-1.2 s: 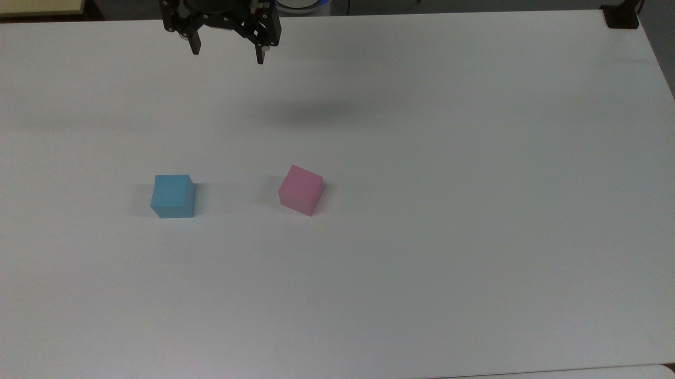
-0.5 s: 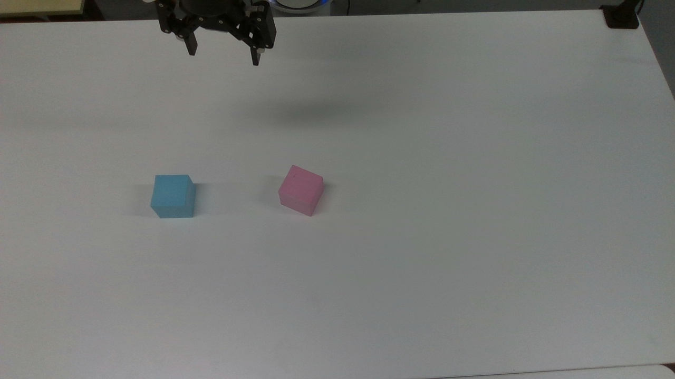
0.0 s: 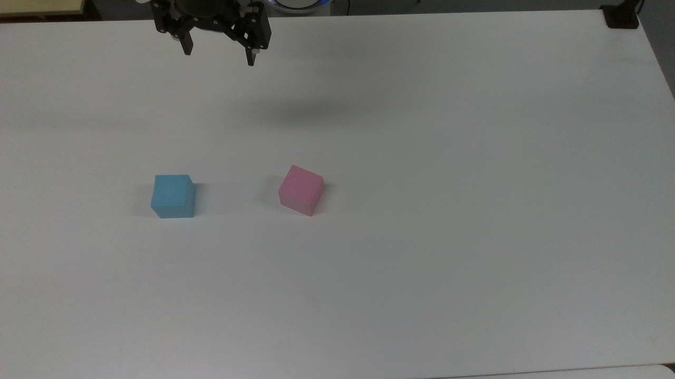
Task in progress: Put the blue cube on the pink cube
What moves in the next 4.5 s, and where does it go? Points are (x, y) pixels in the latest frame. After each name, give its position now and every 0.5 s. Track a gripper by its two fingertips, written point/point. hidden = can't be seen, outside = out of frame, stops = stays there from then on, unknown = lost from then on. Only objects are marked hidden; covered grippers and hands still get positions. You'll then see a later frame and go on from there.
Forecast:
blue cube: (173, 196) (173, 196) (173, 196) (173, 196) (173, 196) (173, 196) (175, 197) (213, 197) (280, 184) (301, 181)
gripper: (192, 51)/(249, 60) (193, 59)/(249, 68) (177, 98)/(232, 105) (162, 139)/(214, 147) (167, 147)/(218, 155) (155, 175)/(203, 182) (143, 194)/(190, 203) (199, 206)/(229, 210) (264, 193)/(295, 195) (283, 190)/(317, 192)

